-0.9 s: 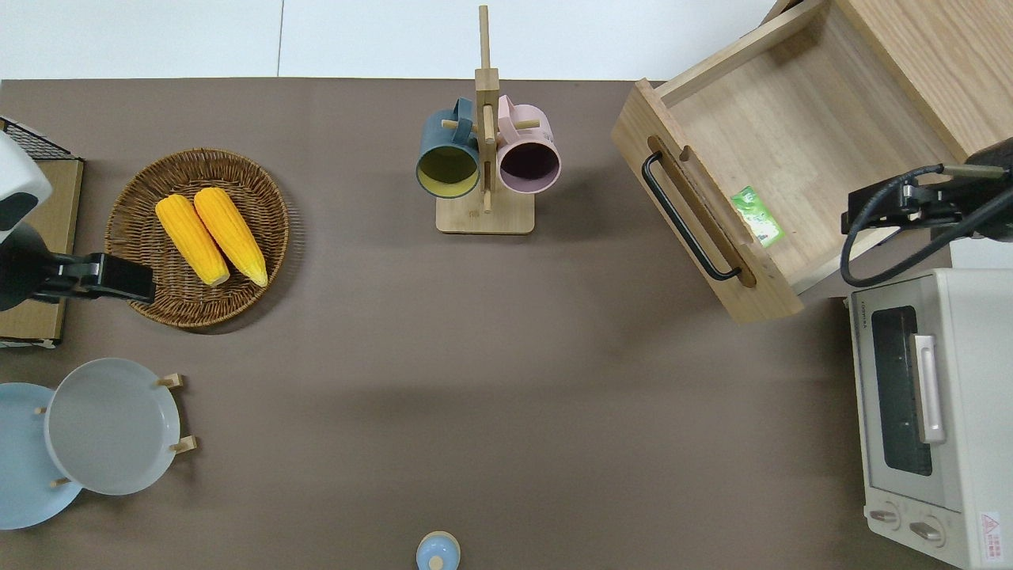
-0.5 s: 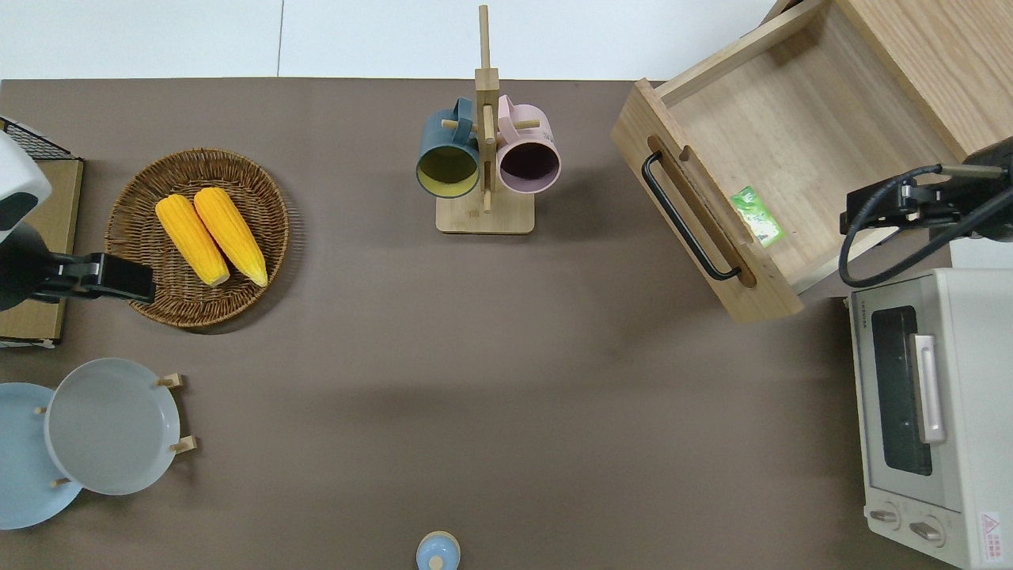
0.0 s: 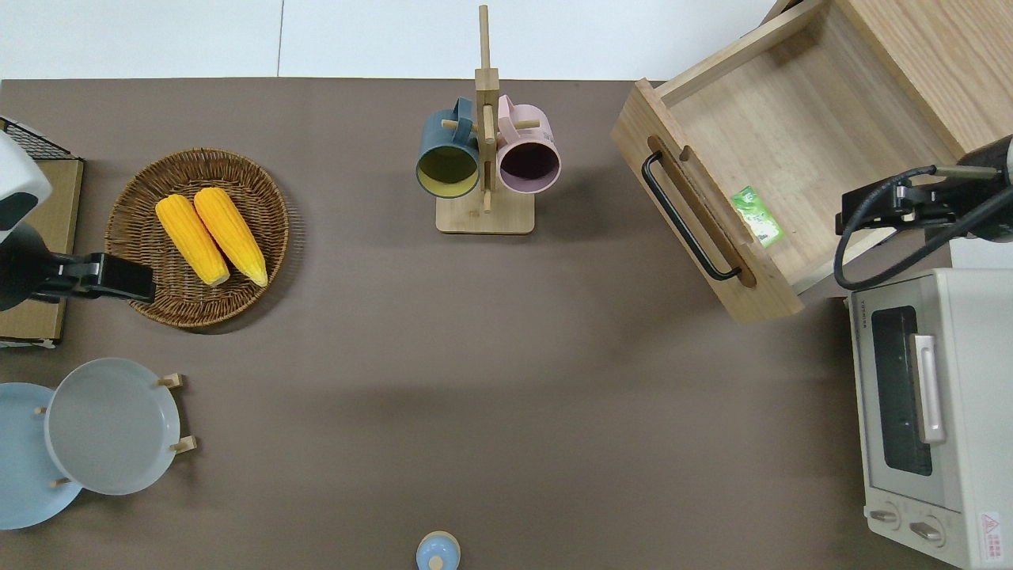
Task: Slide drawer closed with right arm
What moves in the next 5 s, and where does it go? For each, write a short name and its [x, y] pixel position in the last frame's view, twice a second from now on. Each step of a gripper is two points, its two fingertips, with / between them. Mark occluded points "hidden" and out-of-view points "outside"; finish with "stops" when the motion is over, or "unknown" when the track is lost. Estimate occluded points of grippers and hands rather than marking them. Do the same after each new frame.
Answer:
right gripper: [839, 204]/[839, 226] [845, 207]/[845, 228] [877, 219]/[875, 238] [882, 223]/[881, 242] [862, 235]/[862, 256] [795, 231]/[798, 250] [728, 227]/[735, 244] [673, 222]/[683, 237] [668, 214]/[677, 230] [680, 206]/[689, 222] [692, 199]/[701, 215]

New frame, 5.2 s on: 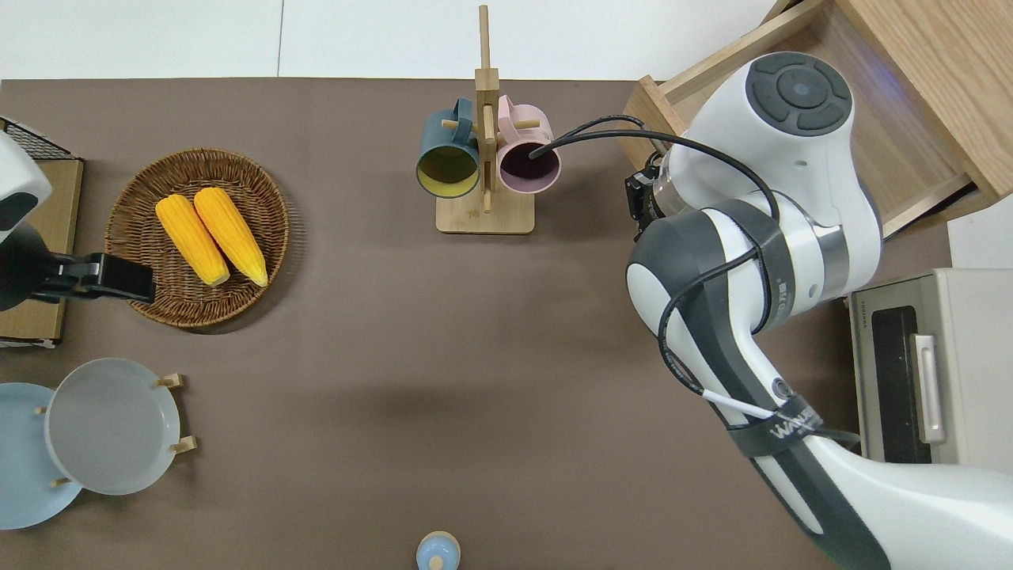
wooden drawer with black handle: [793, 150] [831, 128] [869, 106] [905, 84] [926, 71] [937, 64] stops
right gripper: [696, 196]/[706, 212] [740, 176]/[750, 192] [784, 156]/[793, 172] [827, 137]/[836, 152] [852, 123]/[862, 139] [864, 118]/[874, 134] [865, 117]/[874, 132] [855, 120]/[865, 136] [841, 127]/[850, 143] [797, 156]/[807, 174] [811, 218]/[816, 238]

